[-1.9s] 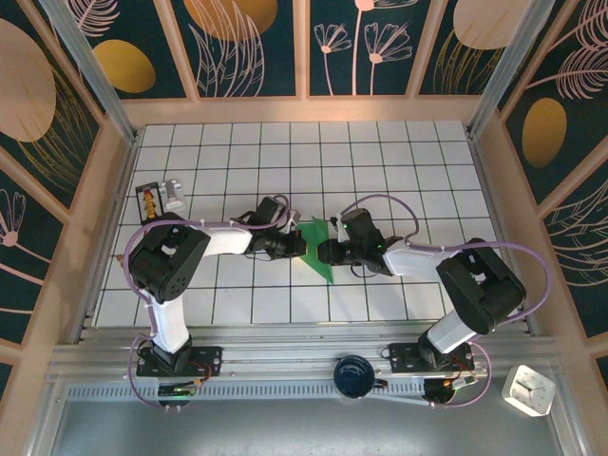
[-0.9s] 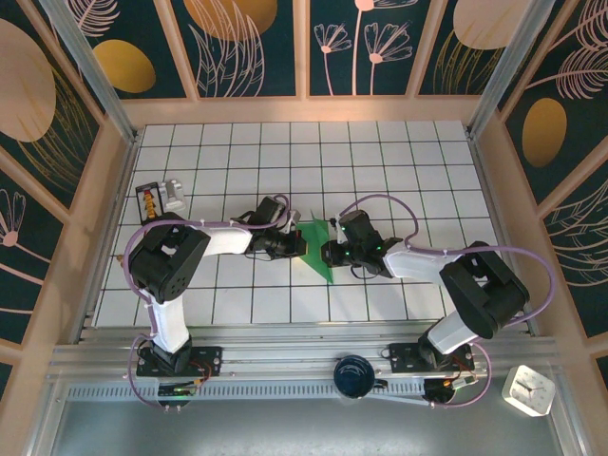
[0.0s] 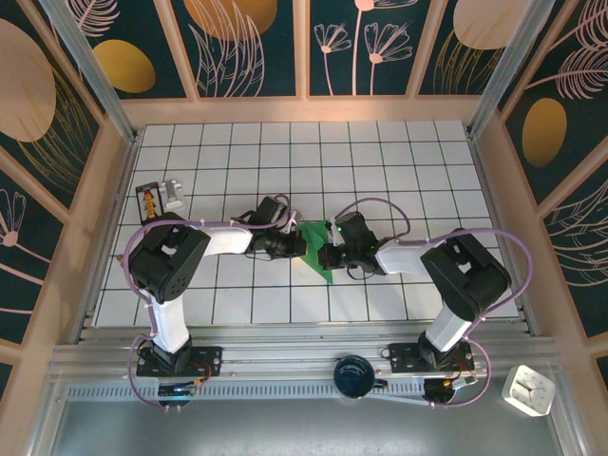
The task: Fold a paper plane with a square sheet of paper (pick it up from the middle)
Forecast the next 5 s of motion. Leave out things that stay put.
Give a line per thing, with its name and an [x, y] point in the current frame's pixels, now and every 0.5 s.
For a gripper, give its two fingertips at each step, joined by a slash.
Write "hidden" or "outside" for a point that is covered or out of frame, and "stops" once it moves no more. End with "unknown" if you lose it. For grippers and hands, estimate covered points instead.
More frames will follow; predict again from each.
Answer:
robot's left gripper: [307, 250]/[307, 250] [307, 250]/[307, 250] [306, 245]/[306, 245] [304, 250]/[304, 250] [305, 249]/[305, 249] [305, 248]/[305, 248] [305, 245]/[306, 245] [317, 237]/[317, 237] stops

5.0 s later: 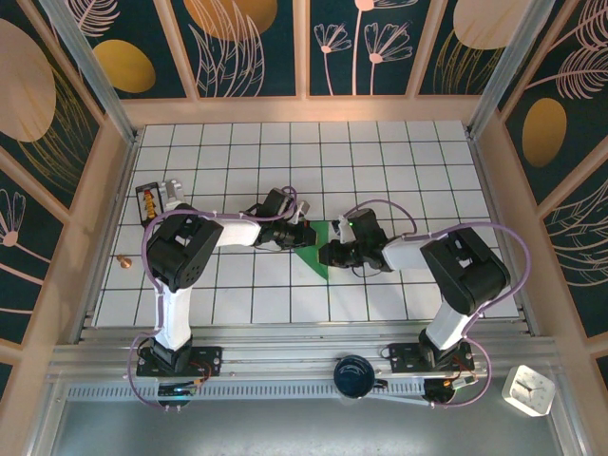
robot's left gripper: [318, 240]/[318, 240] [318, 240]/[318, 240] [317, 240]/[317, 240] [317, 240]/[317, 240] [311, 242]/[311, 242] [308, 242]/[308, 242] [308, 242]/[308, 242] [308, 242]/[308, 242] [308, 242]/[308, 242] [307, 235]/[309, 234] [304, 236]/[304, 236]
robot's right gripper: [317, 253]/[321, 253] [316, 254]/[318, 255] [318, 260]/[318, 260] [316, 262]/[319, 262] [320, 263]/[321, 263] [322, 262]/[325, 262] [322, 261]/[325, 261] [324, 262]/[325, 261] stops

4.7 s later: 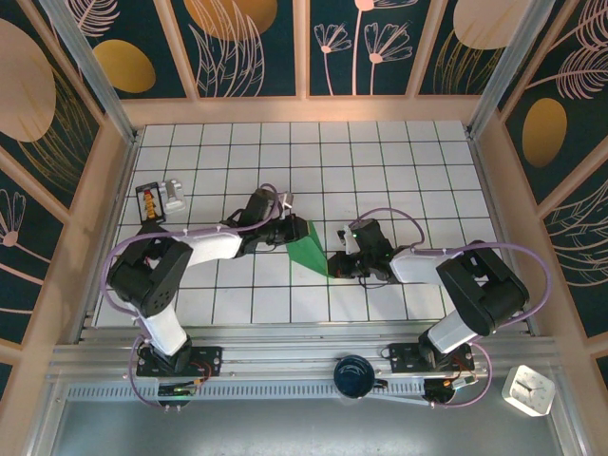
robot's left gripper: [307, 228]/[310, 227] [311, 243]/[312, 243] [314, 242]/[314, 242] [307, 243]/[311, 241] [306, 246]/[308, 246] [308, 243]/[310, 242] stops

